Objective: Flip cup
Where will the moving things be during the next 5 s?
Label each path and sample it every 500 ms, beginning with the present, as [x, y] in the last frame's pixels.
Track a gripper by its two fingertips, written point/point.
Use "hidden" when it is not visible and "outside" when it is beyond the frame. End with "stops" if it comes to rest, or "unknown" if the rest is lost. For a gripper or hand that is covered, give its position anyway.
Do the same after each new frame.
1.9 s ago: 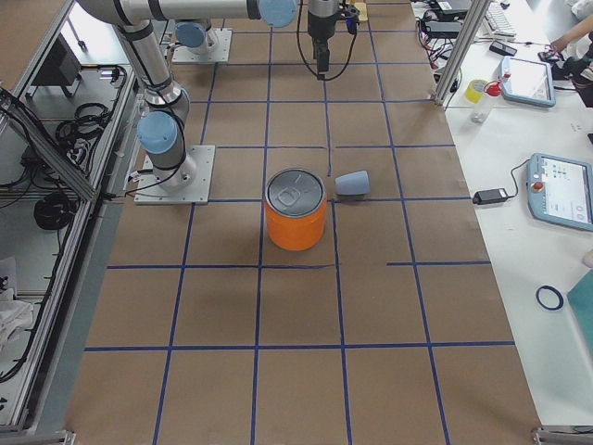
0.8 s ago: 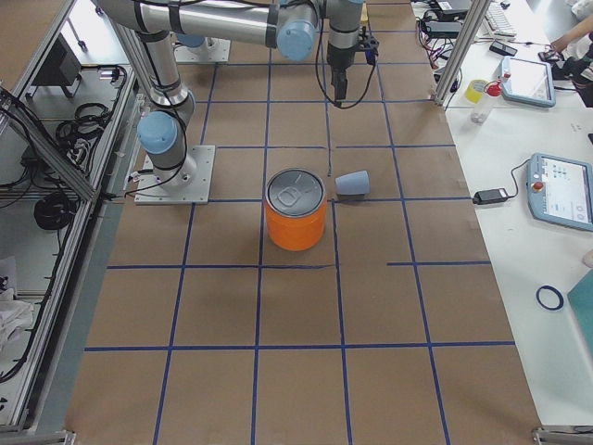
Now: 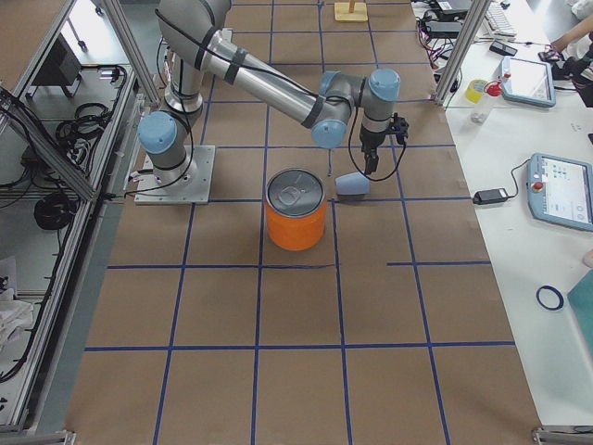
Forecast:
light blue cup: [352, 184] [352, 184] [352, 184] [352, 184] [352, 184] [352, 184] [353, 173] [354, 132] [342, 97] [336, 88] [332, 86]
robot's right gripper: [365, 154]/[368, 175] [362, 168]/[368, 189] [358, 169]/[363, 190] [359, 172]/[364, 193] [358, 173]/[363, 194] [357, 176]/[361, 196] [359, 171]/[364, 188] [358, 120]/[369, 134] [338, 88]/[353, 96] [327, 78]/[344, 82] [321, 79]/[339, 80]

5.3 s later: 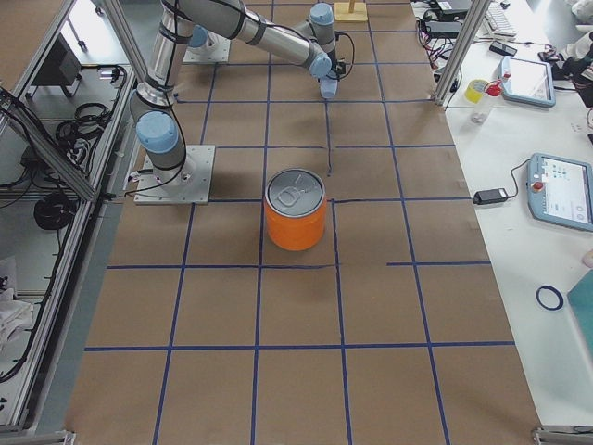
robot's left gripper: outside outside outside outside outside/[321, 1] [323, 8]/[324, 17] [328, 30]/[330, 37] [328, 53]/[332, 55] [330, 70]/[333, 72] [326, 79]/[330, 81] [330, 80]/[333, 81]
robot's right gripper: [320, 82]/[338, 81] [319, 83]/[337, 83] [317, 78]/[338, 79] [324, 72]/[346, 78] [316, 64]/[335, 78] [314, 48]/[326, 65] [317, 46]/[325, 63] [318, 46]/[322, 64] [319, 48]/[322, 67] [322, 55]/[324, 74] [322, 56]/[324, 75]

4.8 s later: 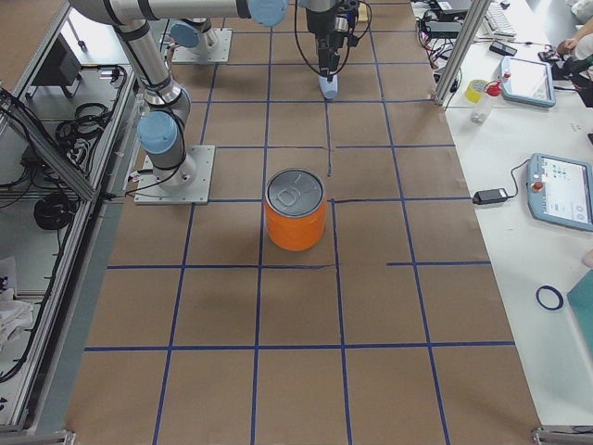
light blue cup: [328, 83] [337, 69] [349, 49] [356, 37] stops
robot's left gripper: [327, 81]/[330, 83] [340, 72]/[341, 72] [351, 54]/[352, 55] [358, 42]/[358, 43] [356, 39]/[356, 40] [354, 42]/[355, 44] [354, 45]/[354, 46] [353, 31]/[355, 40] [345, 9]/[349, 22] outside/[334, 6] outside

